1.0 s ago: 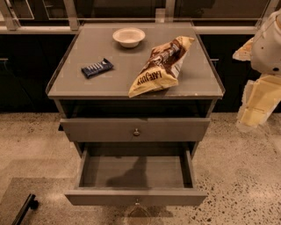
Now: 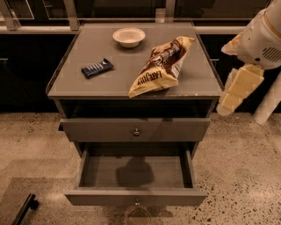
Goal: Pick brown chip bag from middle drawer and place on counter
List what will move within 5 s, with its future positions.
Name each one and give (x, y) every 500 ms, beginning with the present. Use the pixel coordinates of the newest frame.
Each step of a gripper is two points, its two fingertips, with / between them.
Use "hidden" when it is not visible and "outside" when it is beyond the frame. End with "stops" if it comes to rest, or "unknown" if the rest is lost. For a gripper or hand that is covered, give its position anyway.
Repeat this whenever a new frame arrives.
brown chip bag: (161, 67) (161, 67) (161, 67) (161, 67) (161, 67) (159, 66) (159, 67) (159, 69) (159, 72) (167, 88) (175, 105)
robot gripper: (223, 112)/(221, 100) (199, 104)/(198, 90) (176, 95)/(175, 80) (167, 93)/(167, 77) (164, 92)/(166, 75) (164, 86)/(165, 78) (164, 82)/(165, 78) (165, 80)/(166, 78) (166, 82)/(167, 80) (179, 91)/(178, 88) (188, 104)/(187, 100)

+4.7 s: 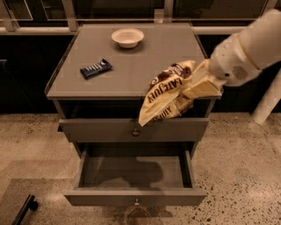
brown chip bag: (169, 93) (177, 110) (185, 127) (181, 132) (176, 138) (174, 143) (171, 154) (171, 161) (172, 164) (173, 167) (169, 170)
robot gripper: (183, 94)/(182, 91) (190, 109)/(190, 105) (198, 123)/(197, 120) (191, 127)/(190, 124) (184, 131)/(183, 128) (180, 138)/(180, 135) (178, 151)/(178, 147) (176, 158)/(176, 155) (178, 161)/(178, 158) (180, 164)/(179, 160) (178, 165)/(178, 160)

